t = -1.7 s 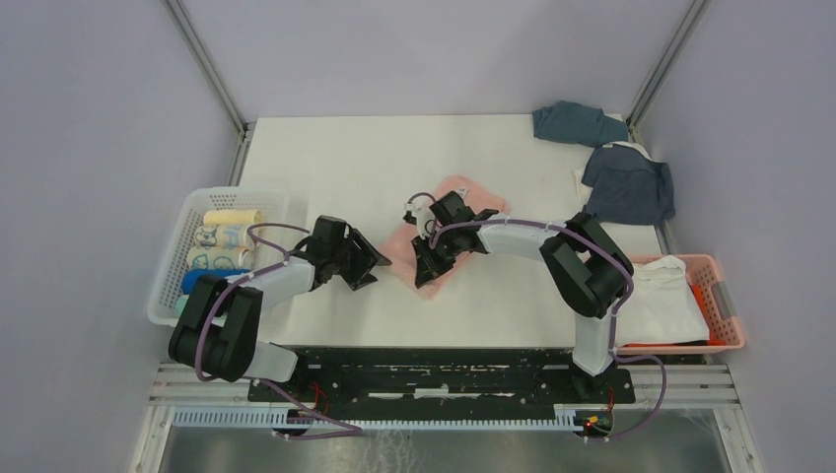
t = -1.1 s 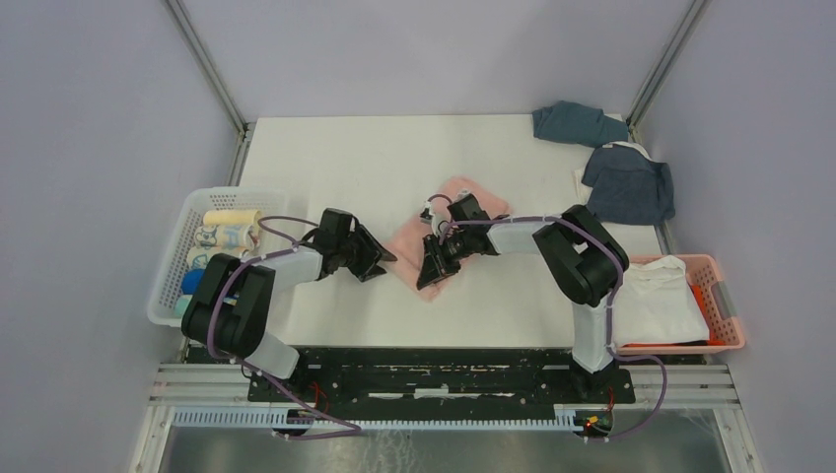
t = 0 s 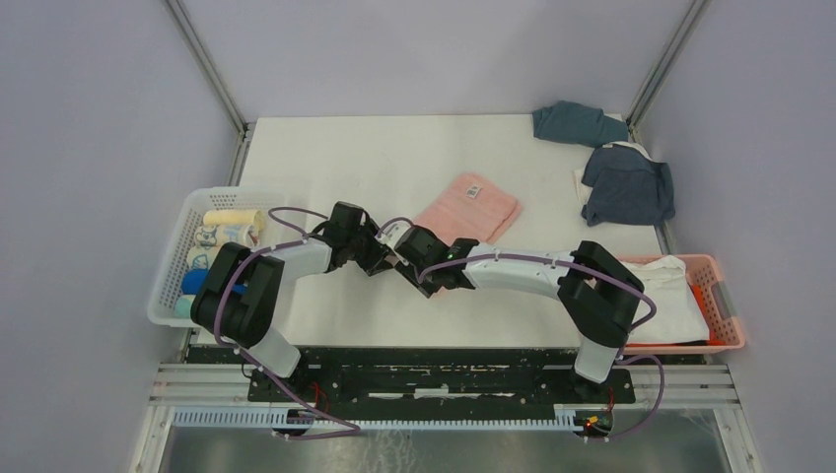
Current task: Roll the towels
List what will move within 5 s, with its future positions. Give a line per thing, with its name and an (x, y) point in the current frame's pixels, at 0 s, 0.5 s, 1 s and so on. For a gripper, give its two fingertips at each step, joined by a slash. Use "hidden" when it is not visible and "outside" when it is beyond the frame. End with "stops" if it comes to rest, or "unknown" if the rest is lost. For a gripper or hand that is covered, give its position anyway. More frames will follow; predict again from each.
pink towel: (457, 230) (461, 227) (459, 230) (450, 245) (445, 257) (449, 256) (448, 255) (441, 246) (443, 245) (445, 241) (449, 237)
robot's left gripper: (392, 265)/(403, 254) (393, 264)/(406, 251) (399, 258)/(411, 246) (370, 283)/(386, 270) (360, 289)/(382, 272) (378, 275)/(401, 258) (385, 272)/(392, 267) (371, 272)/(390, 259) (375, 284)/(395, 265) (393, 278)/(409, 263) (400, 271)/(412, 258)
robot's right gripper: (422, 284)/(430, 275) (426, 288)/(435, 276) (432, 277)/(434, 275) (412, 303)/(412, 303) (424, 305)/(424, 305) (428, 303)/(428, 303) (428, 301)/(428, 301) (433, 292)/(433, 292) (436, 291)/(436, 291) (437, 290)/(437, 290) (439, 276)/(451, 274)

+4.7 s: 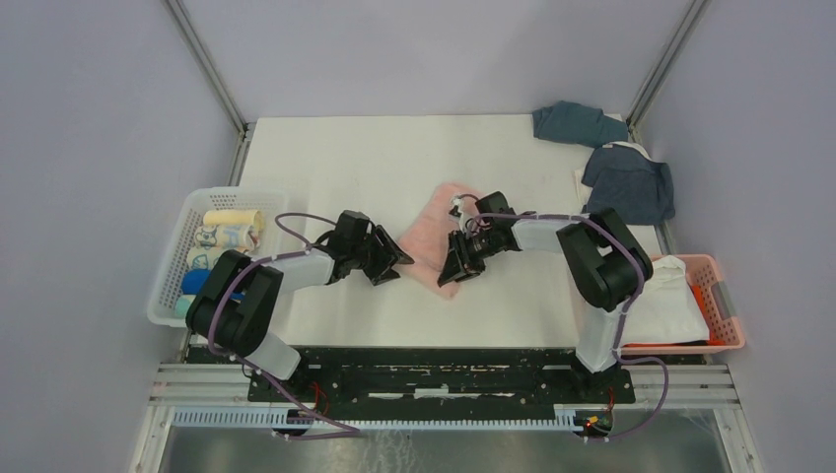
pink towel: (447, 239) (452, 234) (452, 234) (450, 229) (434, 238) (420, 250) (419, 253) (421, 250) (426, 244) (427, 241) (428, 235)
robot's left gripper: (398, 273)/(411, 260) (400, 270)/(413, 257) (401, 269)/(414, 256) (403, 266)/(417, 252) (392, 264)/(409, 247) (354, 276)/(378, 256) (363, 288)/(384, 268) (374, 279)/(388, 265) (378, 273)/(392, 260) (379, 272)/(393, 258) (383, 263)/(400, 249)
robot's right gripper: (440, 282)/(445, 283) (432, 281)/(447, 267) (434, 287)/(443, 275) (437, 281)/(449, 267) (434, 279)/(440, 271) (408, 297)/(412, 294) (407, 294)/(411, 294) (410, 290)/(418, 287) (407, 287)/(417, 272) (412, 288)/(420, 273) (417, 282)/(427, 265)

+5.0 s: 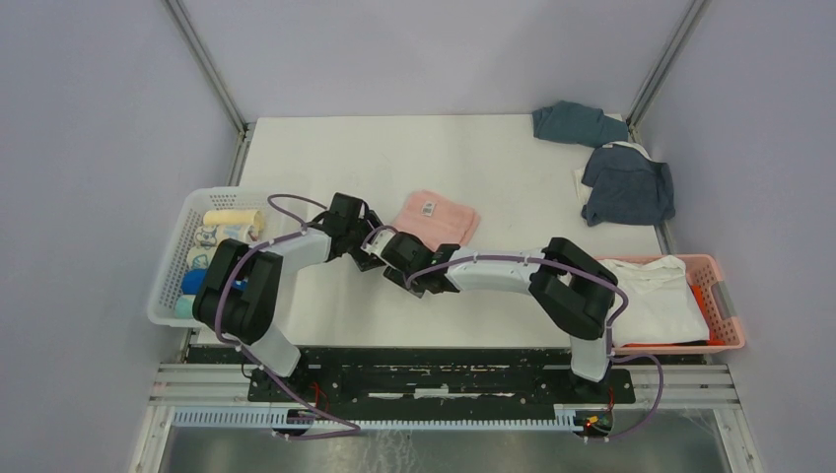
pink towel: (428, 235) (420, 242) (406, 259) (405, 262) (406, 261) (407, 258) (407, 256) (406, 254) (400, 263) stops
robot's left gripper: (383, 262)/(400, 248) (376, 262)/(397, 245) (348, 274)/(372, 254) (358, 281)/(379, 262) (369, 277)/(383, 264) (371, 274)/(384, 262) (372, 272)/(385, 260) (369, 269)/(389, 254) (354, 265)/(378, 246) (359, 277)/(378, 260) (367, 271)/(380, 259)
robot's right gripper: (417, 282)/(427, 264) (418, 271)/(421, 267) (398, 287)/(400, 285) (396, 290)/(399, 290) (400, 287)/(408, 282) (397, 292)/(408, 272) (401, 295)/(410, 276) (406, 287)/(410, 280) (399, 288)/(402, 285) (399, 291)/(402, 289) (405, 288)/(418, 276)

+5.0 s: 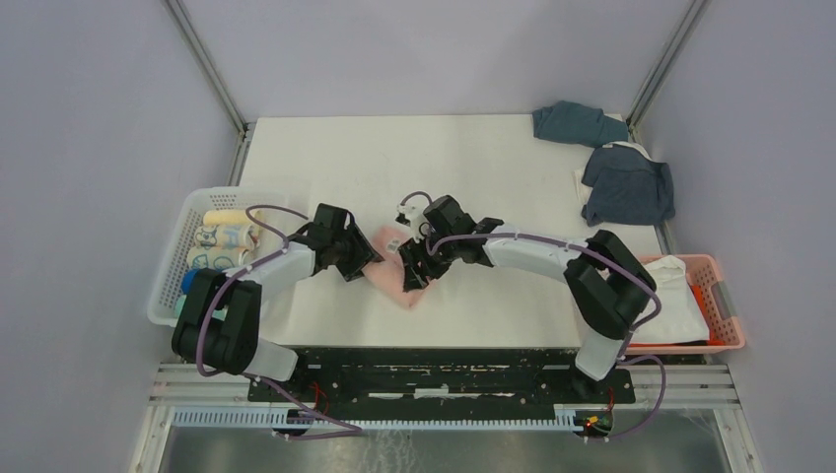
pink towel: (400, 267) (401, 261) (403, 260) (399, 263) (393, 269) (391, 272) (393, 269) (392, 268) (391, 264) (381, 265) (380, 264)
robot's right gripper: (405, 288)/(418, 276) (400, 306)/(414, 279) (403, 301)/(413, 280) (406, 294)/(414, 283) (402, 296)/(406, 292) (404, 295)/(412, 290) (401, 294)/(417, 270) (396, 300)/(408, 276) (398, 286)/(405, 276) (390, 286)/(397, 281) (390, 284)/(395, 284)

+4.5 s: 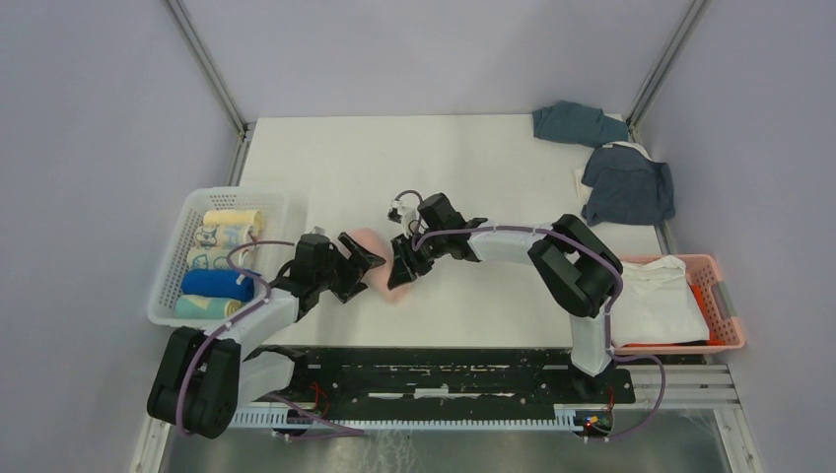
pink towel: (380, 265) (380, 264) (382, 259) (371, 240) (293, 186) (264, 199) (262, 206) (264, 219) (266, 228) stops
robot's left gripper: (366, 283)/(383, 261) (373, 280)/(387, 259) (382, 272)/(392, 258) (368, 247)/(379, 238) (287, 198)/(301, 190) (255, 218)/(269, 212) (257, 219)/(271, 214) (261, 227)/(275, 222) (261, 242)/(276, 238) stops
robot's right gripper: (390, 286)/(396, 281) (390, 284)/(395, 284) (391, 281)/(396, 281) (402, 273)/(418, 268) (423, 274)/(443, 261) (415, 293)/(435, 276) (426, 280)/(450, 261) (425, 278)/(450, 260) (422, 276)/(447, 257) (419, 275)/(442, 257) (427, 273)/(450, 252)

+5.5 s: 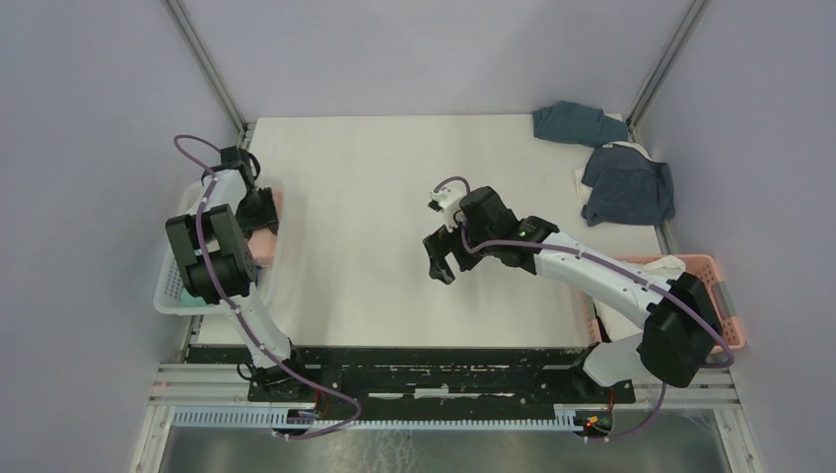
robot's left gripper: (255, 239)/(274, 234) (252, 236)/(275, 230) (249, 234)/(274, 226) (253, 238)/(275, 231) (252, 238)/(277, 231) (252, 235)/(280, 227) (249, 228)/(281, 218) (249, 212)/(280, 201) (262, 216)/(288, 206) (260, 212)/(288, 201) (255, 200)/(283, 189)
robot's right gripper: (431, 273)/(454, 251) (433, 270)/(456, 248) (435, 270)/(459, 248) (435, 270)/(459, 248) (433, 272)/(457, 250) (431, 265)/(456, 242) (434, 265)/(459, 242) (434, 263)/(460, 241) (434, 265)/(459, 243) (436, 263)/(462, 240) (447, 267)/(473, 245)

